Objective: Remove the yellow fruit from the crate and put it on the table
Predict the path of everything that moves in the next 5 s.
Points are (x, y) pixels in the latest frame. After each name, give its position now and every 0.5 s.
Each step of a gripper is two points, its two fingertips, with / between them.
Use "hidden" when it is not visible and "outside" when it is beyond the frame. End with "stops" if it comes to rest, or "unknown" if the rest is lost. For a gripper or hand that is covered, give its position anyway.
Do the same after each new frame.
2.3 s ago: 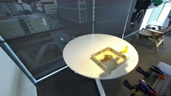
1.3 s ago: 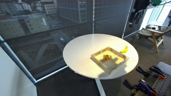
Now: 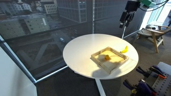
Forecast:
gripper: (126, 27)/(121, 28) (123, 27)/(118, 29) (119, 29)/(114, 32) (117, 31)/(112, 34) (117, 34)/(111, 36) (116, 36)/(110, 38) (116, 38)/(109, 41) (116, 40)/(109, 42) stops

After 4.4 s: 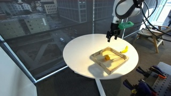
gripper: (115, 39)/(109, 42) (115, 40)/(109, 42) (115, 41)/(108, 43) (113, 41)/(107, 43) (112, 42)/(106, 44) (111, 44)/(105, 46) (111, 45)/(105, 48) (111, 46)/(105, 49) (111, 48)/(105, 51) (111, 50)/(106, 53) (112, 51)/(106, 54)

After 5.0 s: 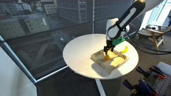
gripper: (112, 51)/(106, 54) (112, 52)/(106, 55) (112, 53)/(106, 56) (112, 54)/(106, 57) (112, 54)/(107, 57) (112, 55)/(107, 58) (112, 55)/(107, 58) (111, 54)/(106, 57) (111, 55)/(106, 58) stops

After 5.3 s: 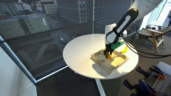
round yellow-orange fruit: (109, 57) (108, 55) (108, 53) (109, 51) (110, 48) (111, 46) (111, 44) (112, 42) (113, 42) (114, 41) (115, 40)
gripper: (111, 55)/(107, 57) (110, 53)/(106, 55) (110, 51)/(106, 53) (111, 49)/(107, 51) (112, 47)/(108, 49) (113, 44)/(109, 46) (113, 42)/(109, 44) (114, 41)/(109, 43) (115, 40)/(111, 42) (116, 40)/(112, 41) (118, 39)/(113, 41)

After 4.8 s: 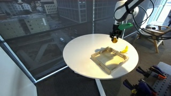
round yellow-orange fruit: (115, 40) (116, 40) (117, 40) (118, 40) (119, 40) (121, 41) (123, 42) (124, 43) (124, 44) (125, 45) (125, 46)
gripper: (117, 39)/(113, 41) (118, 39)/(114, 40) (119, 39)/(114, 40) (120, 40)/(116, 41) (122, 40)/(117, 41) (124, 40)/(119, 41) (126, 42)/(121, 43) (126, 42)/(122, 44) (127, 43)/(122, 44) (127, 44)/(122, 45) (128, 45)/(123, 46)

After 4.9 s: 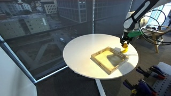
round yellow-orange fruit: (125, 46) (126, 47) (127, 49) (127, 50) (130, 54) (140, 59) (137, 85) hidden hidden hidden hidden
gripper: (127, 45)/(123, 46) (128, 46)/(124, 47) (129, 48)/(124, 49) (129, 49)/(124, 50) (130, 48)/(123, 49) (130, 48)/(123, 49) (130, 48)/(123, 49) (129, 47)/(123, 48) (127, 44)/(120, 46) (125, 42)/(118, 44) (123, 41)/(117, 43)

